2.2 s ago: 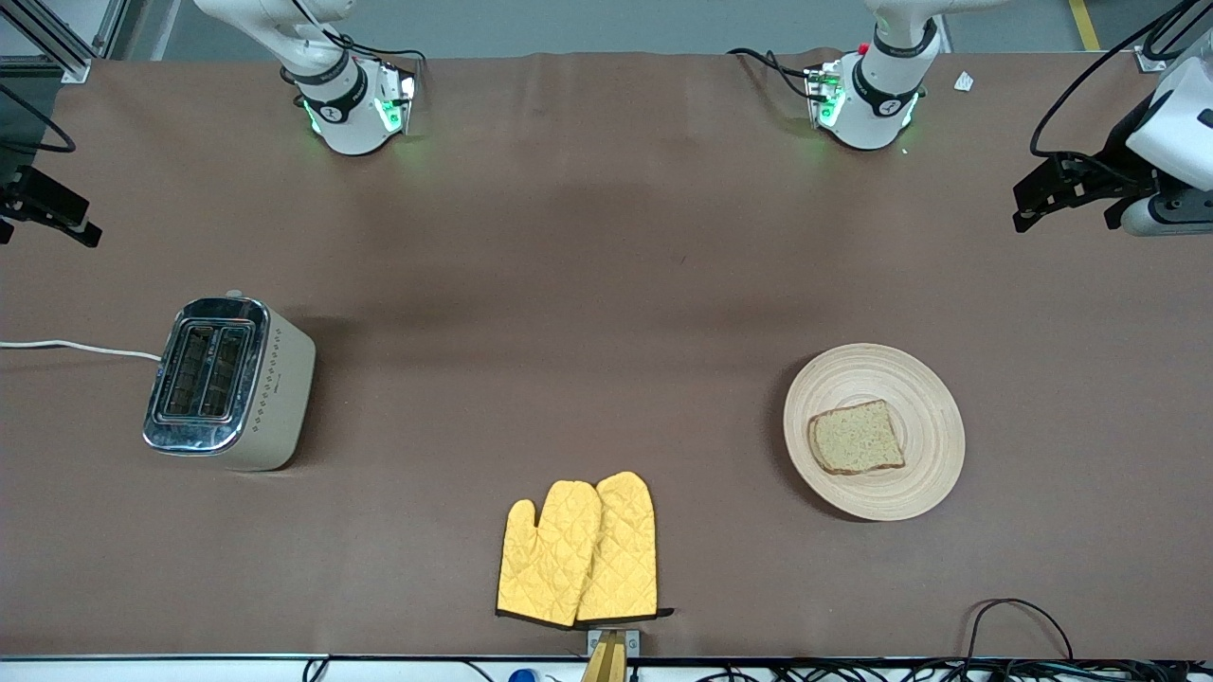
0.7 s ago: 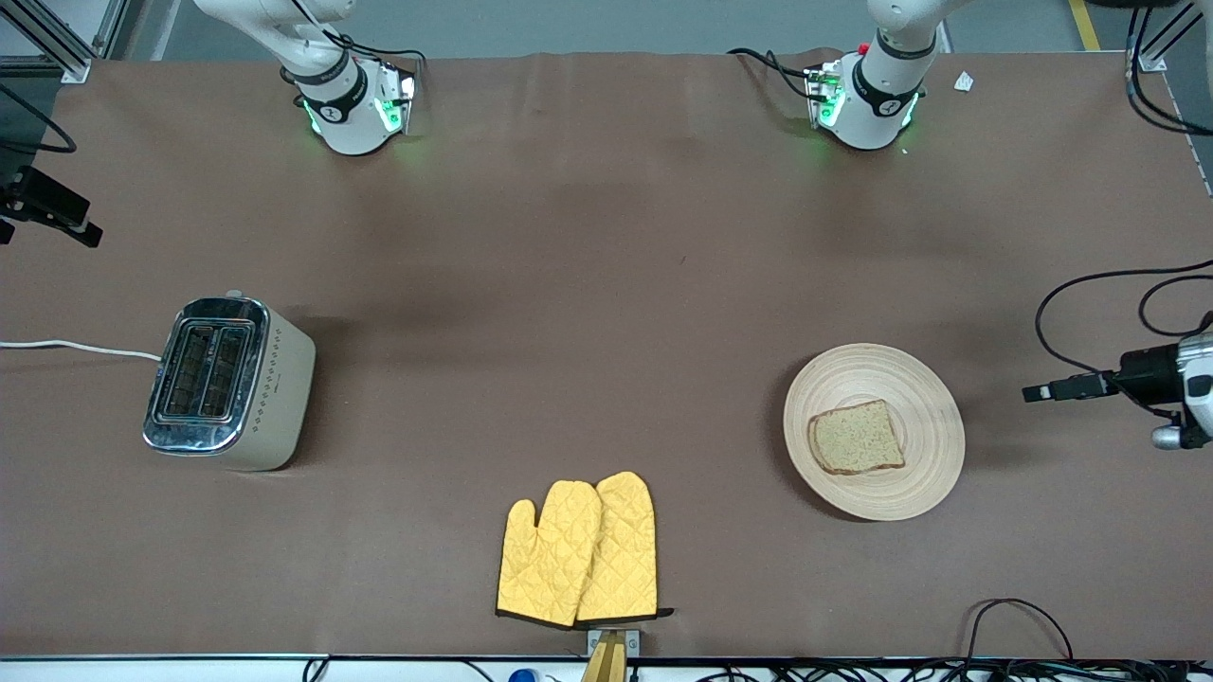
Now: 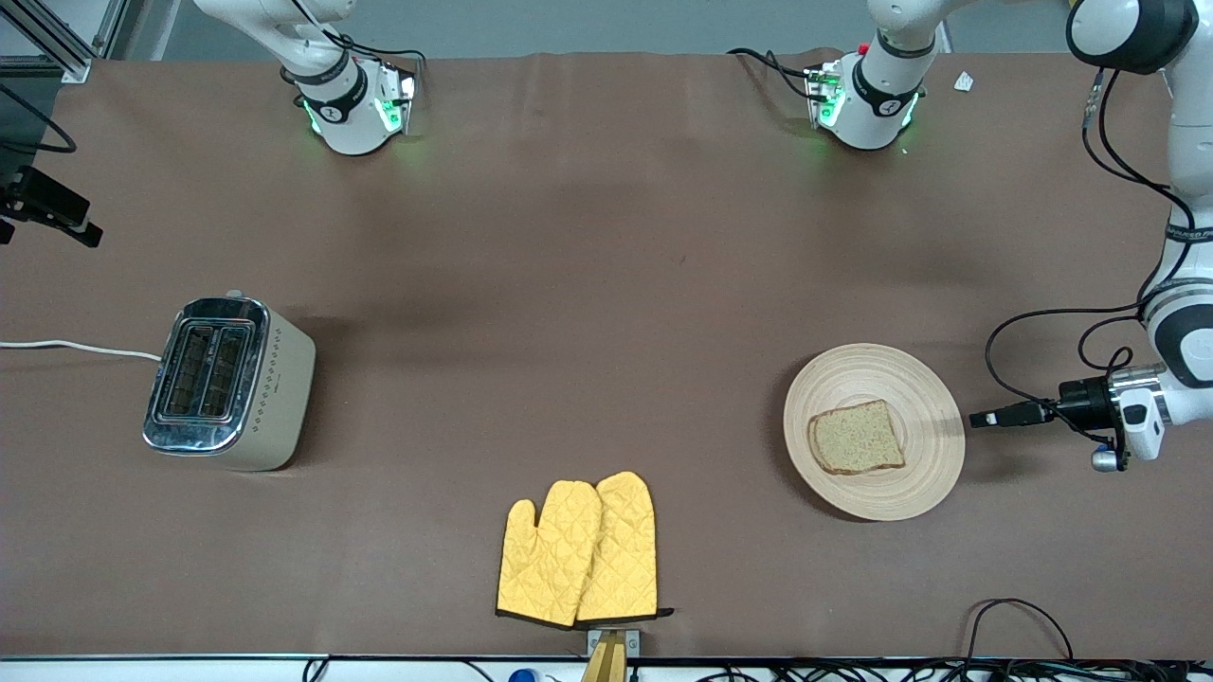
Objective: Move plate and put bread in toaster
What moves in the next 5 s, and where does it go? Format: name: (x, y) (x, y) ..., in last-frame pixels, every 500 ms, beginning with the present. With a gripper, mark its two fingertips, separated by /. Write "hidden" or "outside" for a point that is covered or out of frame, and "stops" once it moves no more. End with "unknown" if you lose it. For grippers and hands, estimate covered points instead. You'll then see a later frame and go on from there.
round wooden plate: (874, 432) (874, 432) (874, 432) (862, 429) (832, 422) (803, 415) (739, 395) (641, 360) (594, 345) (583, 346) (582, 350)
slice of bread: (857, 438) (857, 438) (857, 438) (844, 435) (814, 428) (783, 421) (717, 401) (622, 364) (577, 348) (566, 350) (565, 354)
robot's left gripper: (972, 422)/(981, 419) (954, 431)/(961, 428) (938, 431)/(941, 429) (939, 433)/(941, 432) (942, 435)/(944, 435) (915, 433)/(916, 435) (816, 415)/(818, 417) (689, 382)/(692, 385) (654, 365)/(658, 367) (645, 363)/(648, 366) (643, 368)/(648, 372)
robot's right gripper: (13, 236)/(95, 240) (13, 236)/(95, 240) (13, 236)/(95, 240) (13, 236)/(95, 240) (14, 236)/(96, 239) (15, 238)/(99, 239) (5, 247)/(92, 241) (2, 249)/(90, 242) (8, 261)/(93, 255) (83, 280)/(155, 279) (283, 315)/(346, 319)

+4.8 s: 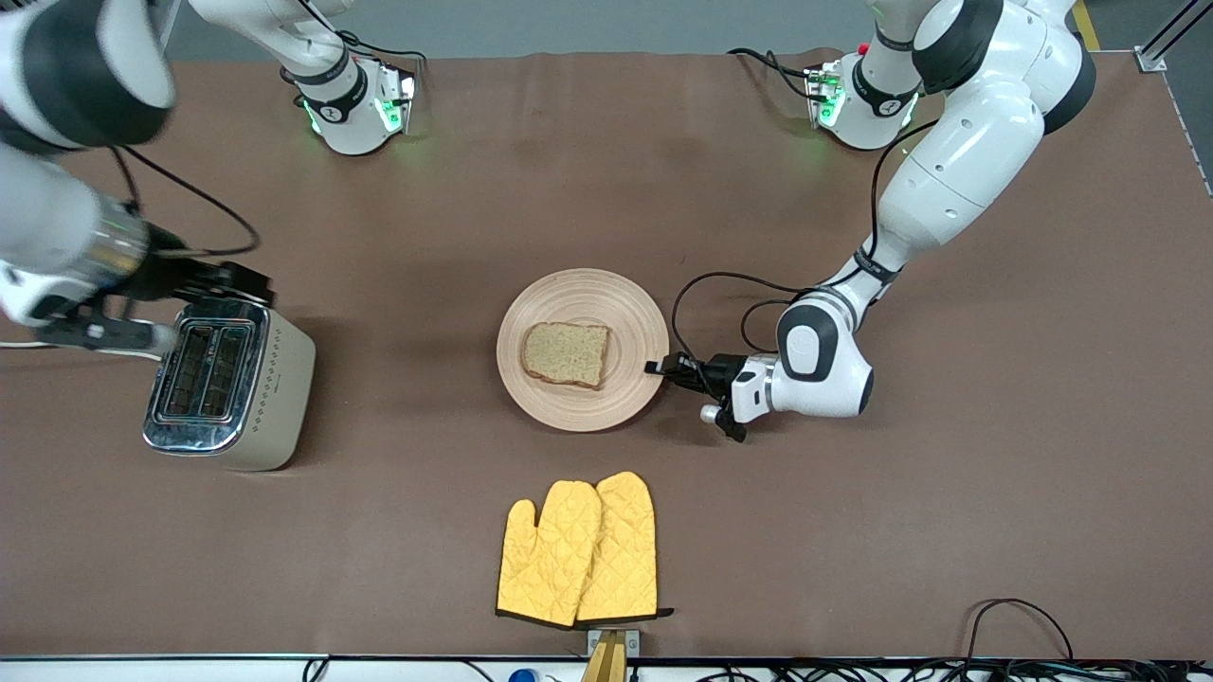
slice of bread: (565, 354) (565, 354) (565, 354) (565, 354) (565, 354) (565, 354) (499, 361) (399, 371) (318, 379) hidden hidden
robot's left gripper: (645, 367)/(647, 369) (645, 375)/(660, 385) (711, 414)/(738, 421) (784, 418)/(827, 418) (879, 405)/(935, 396) (994, 351)/(1065, 335) (1053, 291)/(1133, 272) (1032, 270)/(1112, 256) (1027, 267)/(1106, 255) (1025, 264)/(1105, 257) (1025, 256)/(1106, 248)
robot's right gripper: (204, 298)/(269, 301) (395, 335)/(454, 343) (483, 353)/(528, 360) (512, 358)/(548, 364) (518, 358)/(547, 363) (520, 359)/(543, 363) (522, 356)/(529, 357) (431, 349)/(434, 350) (245, 364)/(249, 364) (133, 355)/(137, 355) (125, 360)/(130, 360)

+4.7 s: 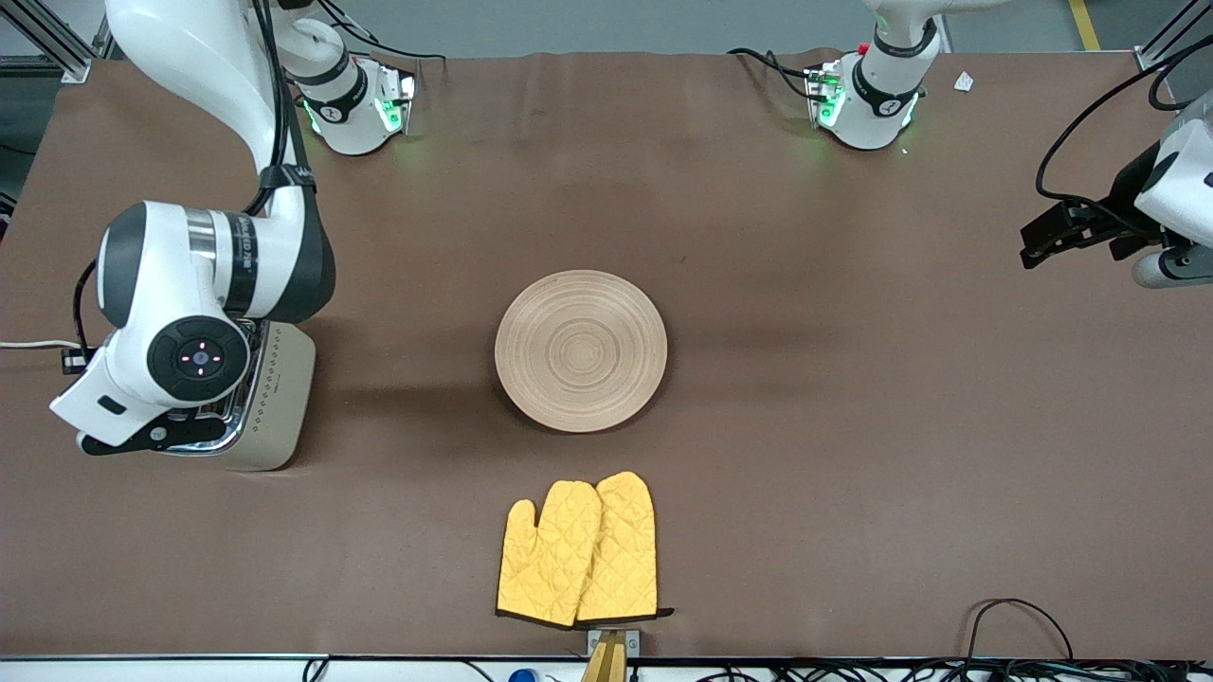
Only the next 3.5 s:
robot's left gripper: (1026, 263)/(1107, 255) (1024, 255)/(1105, 248) (1016, 254)/(1096, 246) (1003, 253)/(1082, 244) stops
robot's right gripper: (120, 356)/(125, 356) (139, 360)/(143, 360) (165, 367)/(167, 367) (155, 375)/(200, 378) (61, 345)/(139, 353) (29, 271)/(103, 276) (36, 243)/(111, 245) (22, 240)/(99, 244)

